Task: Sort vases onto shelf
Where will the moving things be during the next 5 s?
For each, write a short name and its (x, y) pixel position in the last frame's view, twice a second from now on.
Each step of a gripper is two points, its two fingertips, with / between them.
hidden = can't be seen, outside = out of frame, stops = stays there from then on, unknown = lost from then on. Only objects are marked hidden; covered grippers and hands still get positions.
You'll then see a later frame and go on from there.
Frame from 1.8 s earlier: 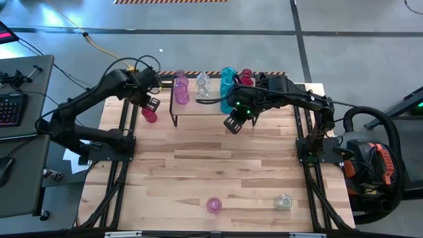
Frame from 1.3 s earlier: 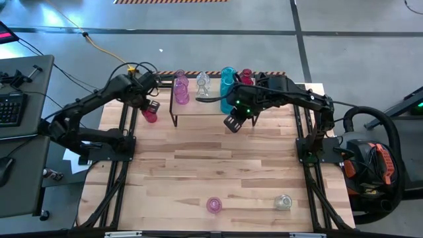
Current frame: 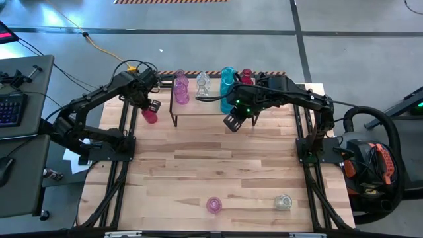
red glass vase: (149, 114) (149, 115) (149, 120) (150, 124) (155, 129) (159, 136) (164, 141) (170, 144) (177, 148) (187, 149) (190, 149)
robot's left gripper: (142, 107)/(144, 108) (143, 108)/(143, 109) (143, 113)/(144, 113) (140, 118)/(140, 118) (144, 122)/(144, 123) (149, 127)/(149, 128) (157, 133)/(157, 133) (164, 139)/(164, 139) (170, 139)/(170, 139) (175, 139)/(175, 139) (179, 138)/(179, 139)
robot's right gripper: (233, 116)/(235, 113) (232, 116)/(235, 113) (231, 114)/(234, 111) (231, 117)/(234, 114) (221, 126)/(225, 120) (202, 137)/(206, 131) (188, 148)/(192, 142) (178, 149)/(181, 141) (175, 146)/(177, 138) (176, 144)/(178, 137) (179, 145)/(182, 139)

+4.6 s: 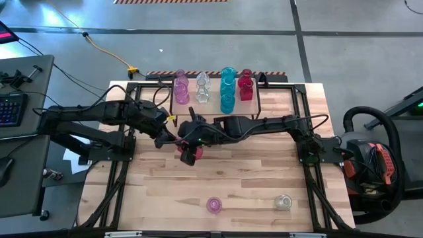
red glass vase: (189, 149) (191, 149) (192, 148) (193, 148) (193, 149) (195, 151) (202, 147) (219, 120) (243, 99) (267, 78) (279, 71)
robot's left gripper: (176, 139)/(176, 139) (180, 138)/(180, 139) (181, 139)/(182, 139) (181, 139)/(181, 139) (181, 140)/(181, 141) (180, 140)/(181, 143) (175, 137)/(176, 140) (173, 137)/(174, 139) (174, 133)/(175, 136) (174, 130)/(176, 133) (174, 129)/(176, 131)
robot's right gripper: (177, 144)/(180, 137) (179, 146)/(182, 139) (179, 143)/(182, 137) (180, 142)/(181, 139) (180, 143)/(181, 140) (182, 145)/(184, 142) (189, 140)/(191, 137) (206, 112)/(208, 109) (231, 86)/(234, 83) (258, 65)/(261, 62) (280, 53)/(283, 50)

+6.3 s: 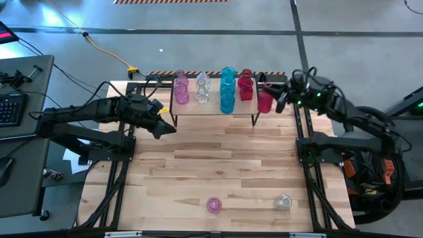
red glass vase: (266, 100) (257, 108) (252, 112) (250, 109) (249, 108) (250, 106) (249, 105) stops
robot's right gripper: (266, 87)/(267, 85) (253, 106)/(254, 103) (254, 105)/(255, 102) (249, 104)/(251, 101) (249, 102)/(251, 99) (251, 100)/(253, 98) (247, 99)/(249, 97) (248, 97)/(251, 95) stops

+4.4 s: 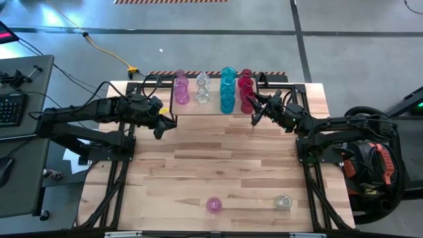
clear glass vase: (283, 202) (283, 202) (283, 202) (283, 202) (283, 202) (283, 202) (283, 202) (283, 202) (283, 202) (283, 202) (277, 195)
robot's right gripper: (248, 97)/(250, 94) (247, 98)/(251, 93) (248, 96)/(252, 92) (251, 93)/(256, 89) (256, 102)/(260, 97) (260, 133)/(262, 128) (275, 164)/(278, 162) (283, 194)/(288, 192) (285, 200)/(291, 198) (288, 200)/(290, 199) (285, 198)/(285, 198)

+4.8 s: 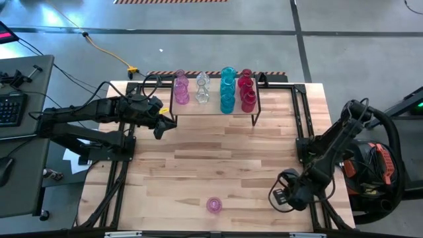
clear glass vase: (283, 202) (268, 185) (254, 168) (231, 159) (223, 152) (223, 152) (224, 153) (223, 145) (217, 141) (209, 142) (208, 145)
robot's left gripper: (175, 122)/(176, 125) (175, 122)/(176, 125) (175, 122)/(176, 125) (175, 122)/(176, 125) (175, 122)/(176, 125) (175, 122)/(176, 125) (173, 113)/(176, 116) (173, 112)/(179, 121) (174, 112)/(180, 122) (181, 116)/(187, 125) (195, 128)/(199, 137)
robot's right gripper: (288, 199)/(288, 199) (281, 189)/(281, 189) (264, 168)/(264, 168) (239, 155)/(239, 155) (232, 149)/(232, 149) (232, 149)/(232, 149) (233, 149)/(233, 149) (233, 141)/(233, 141) (225, 137)/(225, 137) (217, 140)/(217, 140) (219, 141)/(219, 141)

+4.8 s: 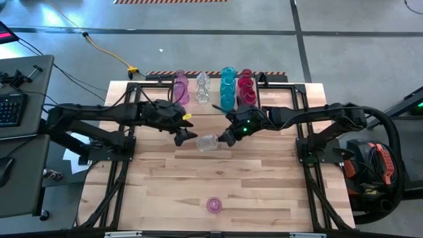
clear glass vase: (208, 142) (208, 149) (207, 156) (206, 157) (203, 152) (200, 151) (199, 151) (199, 151) (199, 151) (199, 151) (201, 145)
robot's left gripper: (193, 125)/(197, 135) (196, 132)/(201, 139) (203, 140)/(204, 151) (204, 144)/(201, 157) (204, 146)/(200, 158) (202, 146)/(199, 158) (202, 146)/(200, 157) (202, 145)/(200, 156) (202, 145)/(200, 156) (202, 145)/(200, 156) (204, 140)/(203, 151)
robot's right gripper: (217, 139)/(217, 139) (221, 143)/(221, 143) (218, 157)/(218, 157) (214, 156)/(214, 156) (212, 145)/(212, 145) (205, 143)/(205, 143) (204, 142)/(204, 142) (203, 142)/(204, 141) (202, 142)/(205, 140) (205, 139)/(208, 137) (210, 130)/(212, 128)

